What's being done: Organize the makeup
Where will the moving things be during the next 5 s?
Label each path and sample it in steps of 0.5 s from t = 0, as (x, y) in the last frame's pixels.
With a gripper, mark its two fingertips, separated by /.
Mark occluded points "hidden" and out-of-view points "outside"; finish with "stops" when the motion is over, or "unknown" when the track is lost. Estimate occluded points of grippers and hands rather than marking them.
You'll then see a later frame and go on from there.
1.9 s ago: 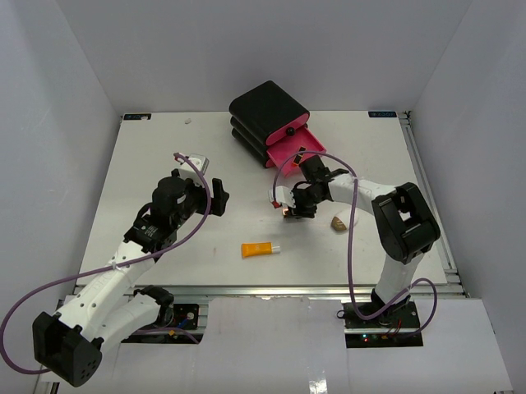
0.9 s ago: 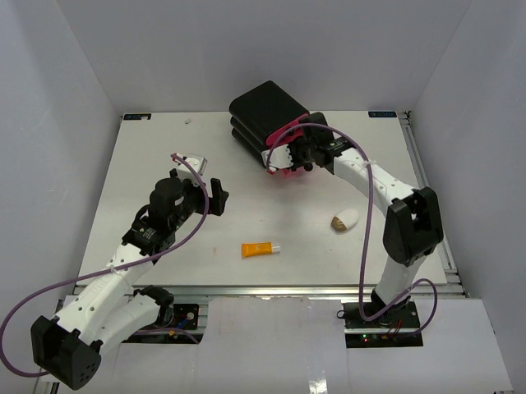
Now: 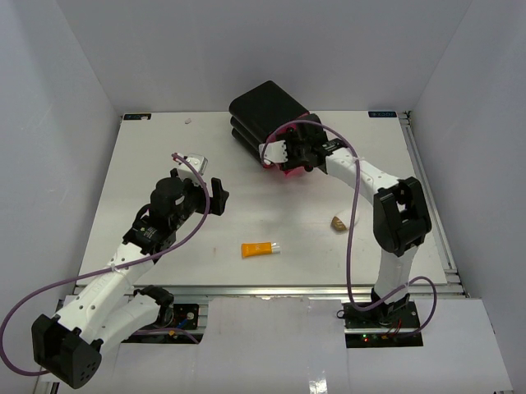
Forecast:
pink drawer with black knob: (294, 151) (294, 151) (294, 151) (294, 151) (294, 151) (294, 151) (294, 151) (291, 147) (280, 135) (274, 129) (274, 129)
robot's left gripper: (202, 185)/(227, 192) (214, 179)/(237, 185) (243, 133)/(266, 135) (255, 110)/(277, 117) (261, 111)/(281, 119) (262, 112)/(281, 120) (262, 113)/(281, 122) (263, 112)/(282, 123) stops
robot's right gripper: (294, 156)/(291, 138) (323, 161)/(334, 152) (317, 173)/(328, 176) (312, 180)/(320, 186) (312, 180)/(318, 185) (312, 175)/(318, 180) (312, 170)/(317, 174) (310, 159)/(314, 163) (297, 144)/(301, 147) (293, 140)/(297, 144) (294, 151)/(300, 155)

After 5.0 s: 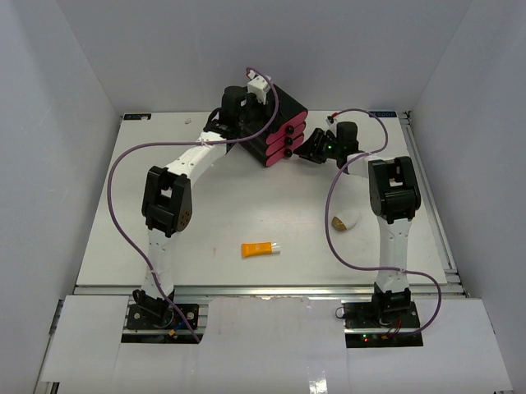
white bottle with gold cap: (345, 220) (345, 220) (345, 220) (345, 220) (345, 220) (345, 220) (345, 220) (345, 220) (345, 220) (344, 219) (334, 198)
pink drawer with black knob: (275, 140) (275, 140) (282, 147) (290, 155) (293, 158) stops
robot's left gripper: (267, 112)/(285, 121) (267, 111)/(286, 120) (268, 112)/(286, 120) (268, 112)/(287, 120) (267, 109)/(287, 116) (250, 114)/(272, 121) (227, 183)/(247, 193) (221, 191)/(242, 202) stops
robot's right gripper: (294, 151)/(300, 155) (288, 149)/(296, 154) (285, 152)/(289, 155) (297, 163)/(301, 166) (301, 163)/(311, 170) (317, 179)/(327, 166) (348, 238)/(339, 213) (351, 233)/(340, 210) (349, 233)/(339, 211) (348, 229)/(340, 210) (341, 222)/(336, 204)

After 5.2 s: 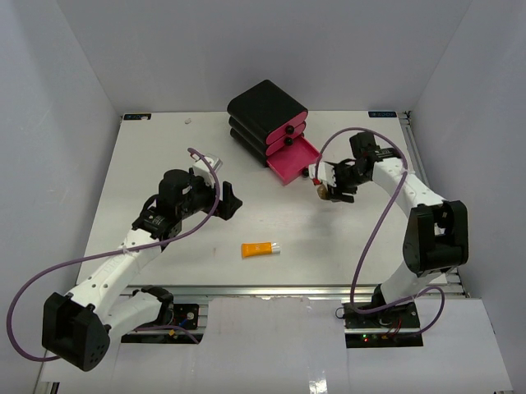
white bottle with gold cap: (330, 188) (299, 154) hidden hidden (298, 160) stops
orange tube with white cap: (261, 249) (261, 249) (261, 249) (261, 249) (261, 249) (261, 249) (261, 248) (273, 227) (281, 213) hidden hidden
robot's left gripper: (220, 191)/(241, 202) (221, 196)/(242, 206) (221, 196)/(242, 206) (223, 197)/(243, 208) (248, 219)/(265, 235) (257, 235)/(272, 254) (257, 241)/(266, 255) (263, 241)/(267, 247) (286, 179)/(292, 183) (291, 151)/(296, 154) (286, 147)/(294, 152)
robot's right gripper: (332, 201)/(329, 182) (296, 161)/(299, 143) (298, 157)/(302, 139) (299, 163)/(304, 141) (304, 198)/(309, 171) (323, 225)/(327, 198) (324, 225)/(328, 197) (327, 224)/(331, 197) (331, 221)/(337, 194) stops

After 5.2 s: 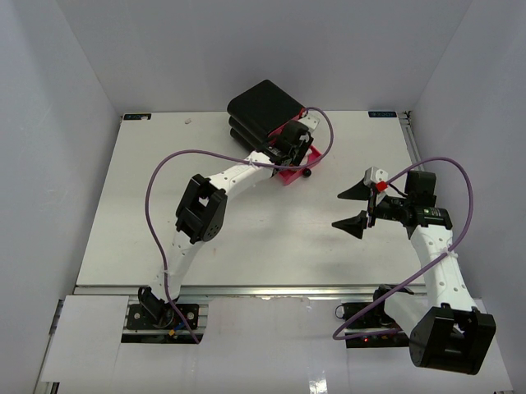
robot's left gripper: (284, 146)/(296, 153) (288, 148)/(297, 153) (303, 154)/(306, 155) (251, 170)/(260, 175) (205, 195)/(224, 201) (204, 192)/(222, 198) stops
robot's right gripper: (331, 222)/(337, 196) (332, 221)/(339, 195) (333, 218)/(340, 194) (313, 161)/(325, 142) (302, 161)/(310, 143) (304, 161)/(310, 146) (304, 156)/(307, 146) (300, 154)/(302, 146) (296, 154)/(299, 146) (304, 149)/(305, 145) (307, 150)/(308, 147)

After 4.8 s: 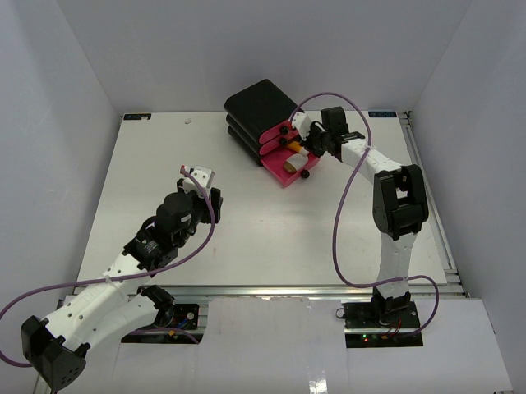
white bottle with gold cap: (296, 163) (296, 163) (296, 163) (296, 163) (296, 163) (296, 163) (294, 162) (284, 154) hidden hidden hidden
pink drawer with black knob: (289, 161) (289, 161) (289, 161) (289, 161) (289, 161) (289, 161) (288, 160) (278, 149) (270, 139) stops
robot's left gripper: (203, 191)/(222, 197) (203, 191)/(222, 197) (203, 192)/(222, 198) (214, 187)/(232, 194) (246, 115)/(266, 120) (252, 104)/(270, 109) (256, 105)/(273, 112) (257, 106)/(273, 114) (257, 106)/(273, 114) (256, 105)/(274, 111) (233, 89)/(258, 94)
robot's right gripper: (306, 149)/(307, 146) (308, 156)/(309, 154) (307, 154)/(308, 151) (312, 152)/(314, 150) (320, 164)/(323, 163) (317, 178)/(320, 179) (310, 176)/(312, 176) (293, 162)/(295, 164) (286, 151)/(288, 152) (292, 154)/(294, 155) (322, 169)/(340, 157)

